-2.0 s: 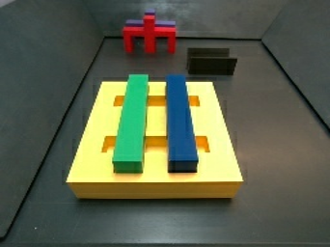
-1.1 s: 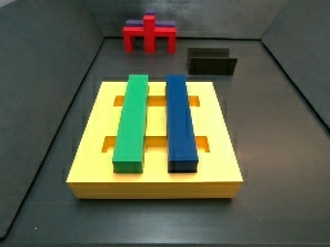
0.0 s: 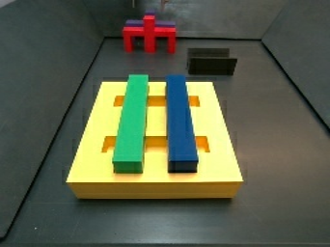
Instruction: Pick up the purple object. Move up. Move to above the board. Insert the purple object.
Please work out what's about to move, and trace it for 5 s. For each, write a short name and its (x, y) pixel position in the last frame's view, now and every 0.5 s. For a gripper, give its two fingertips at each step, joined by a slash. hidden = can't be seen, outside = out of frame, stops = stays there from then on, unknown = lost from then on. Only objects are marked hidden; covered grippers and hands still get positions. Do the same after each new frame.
purple three-legged block: (150, 28) (150, 28) (150, 28) (149, 27) (146, 26) (146, 27) (145, 26) (144, 11) hidden hidden hidden
robot gripper: (134, 7)/(162, 10) (131, 11)/(159, 14) (132, 14)/(160, 17) (134, 15)/(158, 17) (140, 13)/(153, 14) (139, 15)/(153, 15) (138, 14)/(151, 15) outside outside outside outside

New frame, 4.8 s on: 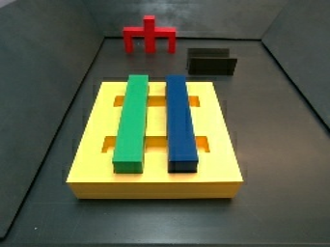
purple three-legged block: hidden hidden (158, 1) (164, 40) (177, 92) (169, 95) (158, 100) (151, 112) (152, 122) (153, 118) (154, 118)
robot gripper: outside outside outside outside (160, 72)/(197, 72) (150, 75)/(187, 74) (138, 82)/(174, 81) (131, 96)/(166, 94) (134, 107)/(168, 106) (135, 103)/(168, 102) (136, 103)/(168, 103)

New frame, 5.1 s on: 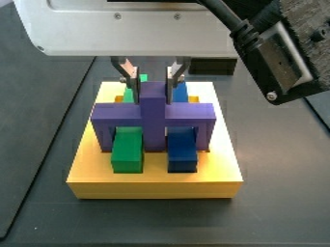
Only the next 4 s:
purple three-legged block: (154, 118) (156, 119) (157, 119) (156, 118) (152, 118) (152, 119) (154, 122) (155, 125) (155, 130)
robot gripper: (137, 104)/(169, 104) (140, 106)/(172, 106) (141, 106)/(173, 106) (140, 104)/(172, 104) (135, 105)/(168, 104) (134, 106)/(167, 106) (138, 108)/(171, 108) (140, 112)/(172, 112) (139, 117)/(169, 116)

